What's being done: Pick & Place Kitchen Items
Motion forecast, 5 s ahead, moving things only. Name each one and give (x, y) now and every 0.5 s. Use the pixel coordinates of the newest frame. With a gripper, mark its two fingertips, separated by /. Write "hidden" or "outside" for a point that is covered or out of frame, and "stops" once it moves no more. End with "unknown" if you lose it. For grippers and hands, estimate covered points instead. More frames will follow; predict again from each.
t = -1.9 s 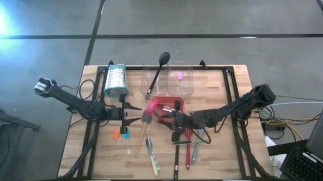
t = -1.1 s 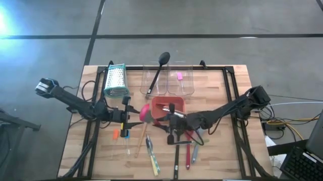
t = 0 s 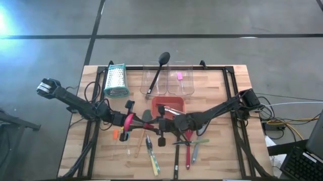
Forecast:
pink spoon with steel shaft: (138, 124) (139, 118) (147, 88) (154, 59) (156, 62) (158, 66) (159, 69) (159, 71) stops
robot's left gripper: (146, 123)/(145, 126) (147, 120)/(146, 123) (151, 83)/(152, 86) (154, 62)/(155, 64) (158, 65)/(159, 66) (154, 70)/(155, 71) (154, 74)/(156, 75) (154, 74)/(155, 75) (153, 71)/(157, 75) (152, 62)/(156, 67) (148, 69)/(149, 76)
robot's right gripper: (143, 127)/(144, 124) (152, 127)/(153, 120) (169, 113)/(173, 107) (181, 106)/(185, 102) (182, 107)/(187, 103) stops

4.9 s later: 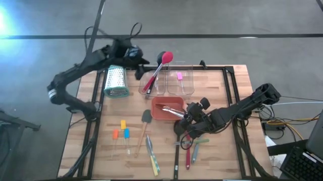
green-handled knife: (191, 142) (191, 142) (191, 142) (191, 142) (191, 142) (191, 142) (191, 142) (190, 136) (184, 121) (179, 108) (177, 109)
robot's left gripper: (149, 64)/(151, 70) (147, 96)/(146, 103) (141, 101)/(140, 108) stops
robot's right gripper: (182, 109)/(187, 105) (181, 112)/(184, 107) (184, 135)/(186, 130) (190, 143)/(191, 138) (193, 145)/(194, 140) (193, 145)/(194, 140) (194, 143)/(195, 140) (194, 143)/(195, 142) (186, 125)/(187, 124) (180, 109)/(180, 108) (177, 111)/(178, 111)

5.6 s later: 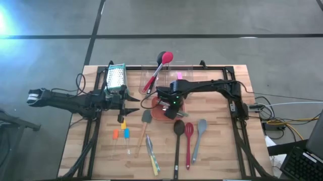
robot's left gripper: (140, 101)/(140, 108) (140, 101)/(140, 108) (140, 101)/(140, 109) (140, 102)/(140, 110) (140, 106)/(139, 114) (132, 113)/(132, 119) (126, 120)/(125, 125) (124, 124)/(123, 129) (123, 125)/(122, 130) (122, 129)/(120, 134) (122, 130)/(120, 134)
robot's right gripper: (175, 112)/(175, 111) (173, 113)/(173, 112) (172, 113)/(174, 110) (174, 109)/(175, 107) (181, 112)/(182, 110) (189, 116)/(189, 114) stops

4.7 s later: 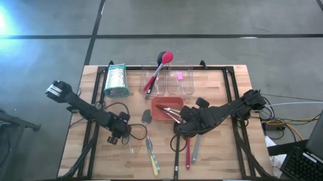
yellow silicone brush: (124, 132) (124, 132) (124, 132) (124, 133) (131, 128) (145, 109) (155, 101) (158, 102) (160, 102) (162, 100) (174, 90)
robot's left gripper: (122, 130)/(120, 135) (123, 130)/(120, 133) (123, 130)/(122, 131) (122, 131)/(121, 132) (135, 125)/(135, 126) (152, 103)/(152, 104) (152, 96)/(152, 97) (154, 98)/(154, 98) (156, 99)/(156, 100) (155, 99)/(155, 100) (151, 87)/(151, 93)
robot's right gripper: (188, 114)/(189, 113) (188, 114)/(189, 113) (188, 114)/(189, 113) (188, 114)/(189, 113) (188, 114)/(189, 113) (187, 112)/(188, 111) (169, 115)/(170, 113) (165, 112)/(166, 108) (166, 107)/(167, 102) (166, 105)/(166, 105) (183, 96)/(183, 96)

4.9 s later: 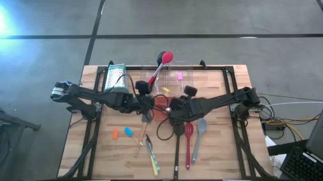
yellow silicone brush: (172, 93) (184, 81) (179, 75) (178, 76) (178, 78) (179, 81) stops
robot's left gripper: (152, 90)/(152, 95) (149, 90)/(151, 96) (145, 88)/(147, 94) (146, 88)/(149, 93) (147, 90)/(150, 96) stops
robot's right gripper: (179, 98)/(179, 98) (188, 83)/(188, 83) (183, 80)/(183, 80) (182, 83)/(182, 83) (181, 83)/(181, 83) (184, 85)/(184, 85) (184, 88)/(184, 88) (182, 89)/(183, 89) (181, 88)/(182, 87) (174, 84)/(177, 82) (172, 84)/(174, 83)

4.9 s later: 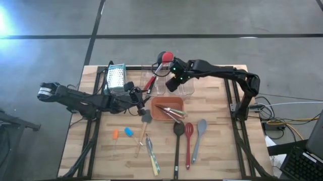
grey silicone spoon: (199, 140) (199, 140) (199, 140) (199, 140) (199, 140) (199, 140) (202, 138) (206, 134) (203, 127) (190, 122) (186, 119)
robot's left gripper: (147, 91)/(150, 97) (147, 91)/(149, 97) (147, 91)/(149, 97) (150, 88)/(152, 94) (149, 84)/(152, 90) (149, 84)/(152, 91) (149, 85)/(151, 92) (149, 86)/(151, 92) (149, 89)/(152, 95) (154, 94)/(155, 100) (162, 108)/(162, 115)
robot's right gripper: (172, 83)/(174, 82) (179, 99)/(180, 98) (183, 124)/(185, 122) (193, 133)/(196, 132) (196, 135)/(201, 135) (197, 134)/(202, 134) (202, 131)/(205, 131) (206, 131)/(208, 131) (200, 123)/(201, 123) (184, 115)/(185, 114) (182, 114)/(183, 113)

